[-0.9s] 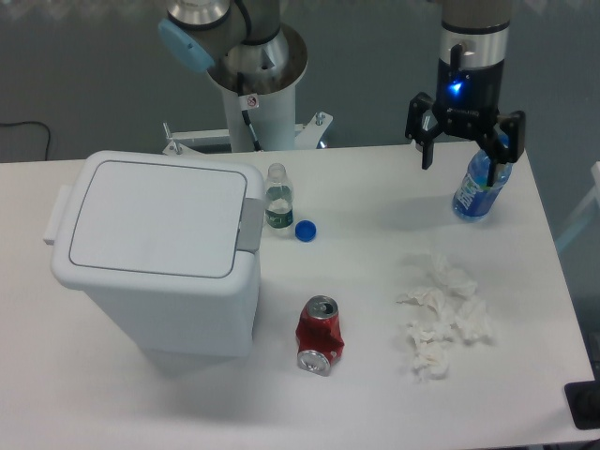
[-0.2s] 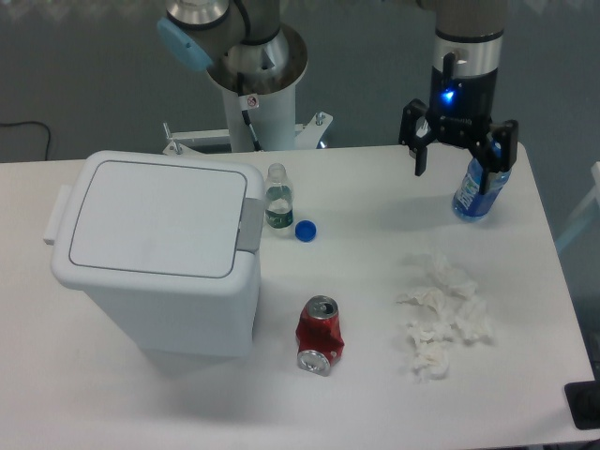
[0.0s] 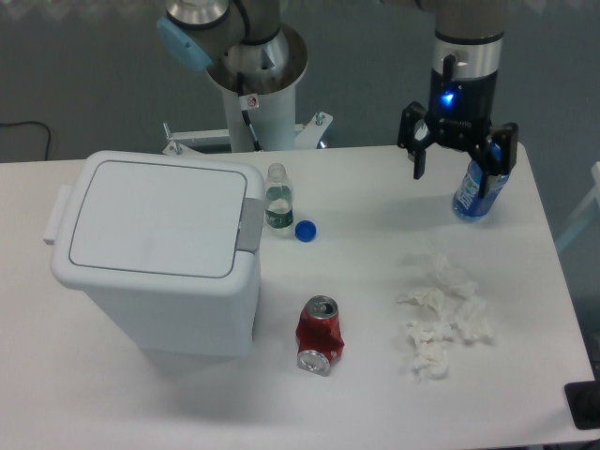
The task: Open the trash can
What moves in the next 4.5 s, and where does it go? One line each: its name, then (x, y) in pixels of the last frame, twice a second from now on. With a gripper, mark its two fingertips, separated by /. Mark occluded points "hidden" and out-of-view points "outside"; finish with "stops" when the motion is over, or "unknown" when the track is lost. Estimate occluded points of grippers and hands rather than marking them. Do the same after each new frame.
white trash can lid: (157, 218) (157, 218) (157, 218) (157, 218) (157, 218) (157, 218) (157, 218) (132, 203) (106, 188) (81, 173)
gripper: (482, 192)/(423, 175) (468, 212)/(399, 200) (426, 224)/(354, 211) (373, 240)/(302, 222) (348, 247)/(278, 228) (330, 248)/(264, 228) (323, 248)/(257, 227) stops

